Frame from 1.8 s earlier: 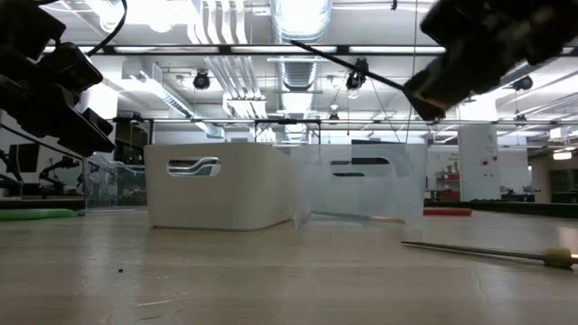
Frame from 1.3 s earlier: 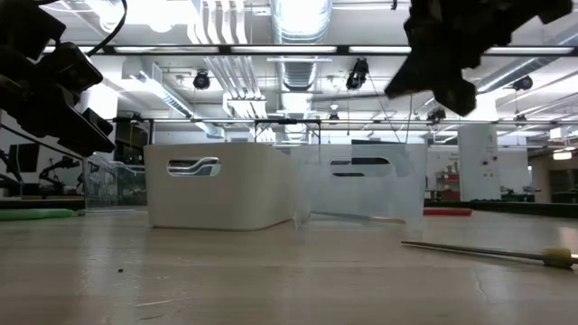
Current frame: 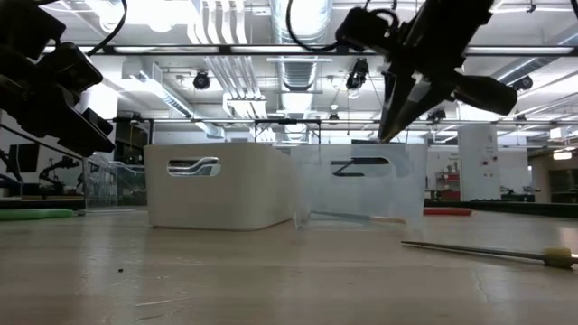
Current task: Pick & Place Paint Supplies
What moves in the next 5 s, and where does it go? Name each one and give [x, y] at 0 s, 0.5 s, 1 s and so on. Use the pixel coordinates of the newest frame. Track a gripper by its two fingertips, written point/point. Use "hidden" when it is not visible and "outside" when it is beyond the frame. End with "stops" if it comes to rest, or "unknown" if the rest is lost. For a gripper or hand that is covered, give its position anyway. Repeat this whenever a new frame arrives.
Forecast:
thin dark paintbrush with gold ferrule: [362, 153] [361, 176] [355, 172] [354, 177] [349, 214] stops
robot's right gripper: [384, 138]/[385, 139] [385, 161]/[386, 162] [378, 158]/[379, 158] [377, 158]/[380, 159] [370, 158]/[395, 166] [375, 116]/[392, 124] [493, 111]/[487, 113] outside outside outside outside

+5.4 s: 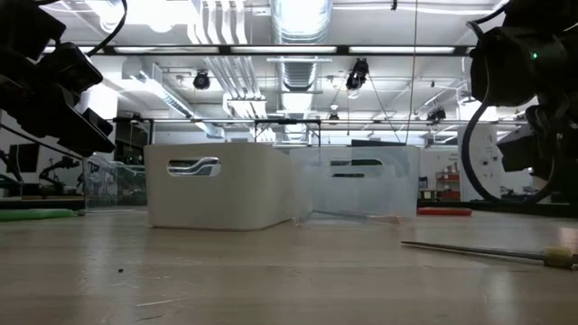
long dark paintbrush with silver ferrule: hidden [576, 228] [571, 227] [558, 201] [545, 176] [481, 131] [397, 91] [366, 128] [362, 158] [365, 175] [369, 190]
robot's right gripper: outside outside outside outside outside [485, 120]/[485, 120] [374, 72]/[374, 72] [360, 113]/[361, 114] [364, 149]/[364, 149] [367, 161]/[367, 161] [367, 163]/[368, 164]

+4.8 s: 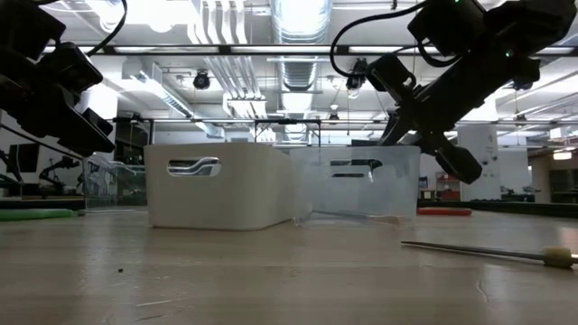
long dark paintbrush with silver ferrule: [371, 182] [365, 202] [361, 213] stops
robot's right gripper: [368, 165]/[369, 166] [367, 163]/[368, 164] [360, 155]/[376, 174] [367, 124]/[383, 146] [420, 111]/[436, 133] [471, 112]/[486, 125] outside outside outside outside outside

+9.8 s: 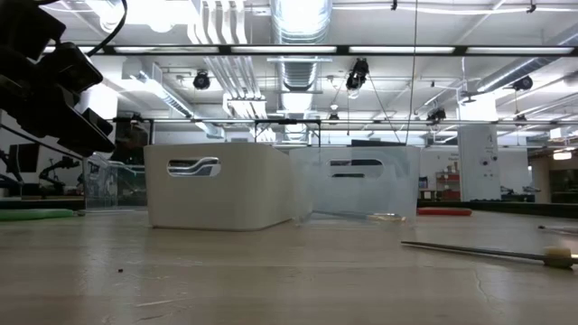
black paintbrush with silver ferrule: [569, 231] [562, 232] [562, 232] [562, 232] [562, 232] [562, 232] [562, 232] [562, 232] [562, 232] [561, 232] [550, 219]
robot's right gripper: outside [513, 9]/[528, 27] [463, 53]/[481, 66] [476, 120]/[497, 128] [505, 184]/[530, 187] [515, 206]/[540, 208] [511, 214]/[537, 215] [519, 234]/[545, 234] [519, 234]/[546, 234] [529, 235]/[531, 235] [528, 235]/[529, 235]

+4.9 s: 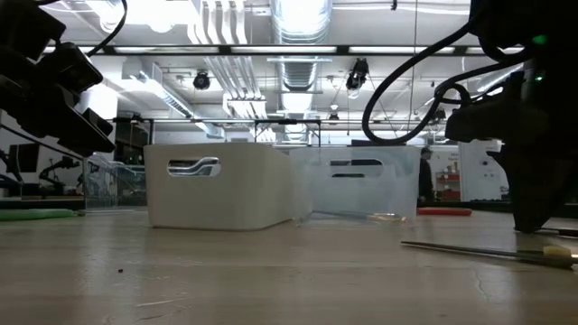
black paintbrush with silver ferrule: [560, 232] [508, 166] [456, 100] [408, 92] [363, 123] [349, 144] [355, 158] [362, 172] [363, 186] [363, 200] [363, 213]
robot's right gripper: [528, 235]/[529, 235] [533, 206]/[533, 206] [447, 97]/[447, 98] [372, 54]/[372, 54] [344, 97]/[345, 97] [335, 137]/[335, 138] [351, 165]/[352, 165] [350, 165]/[350, 165] [346, 161]/[354, 169] [328, 125]/[336, 136] [376, 105]/[382, 114]

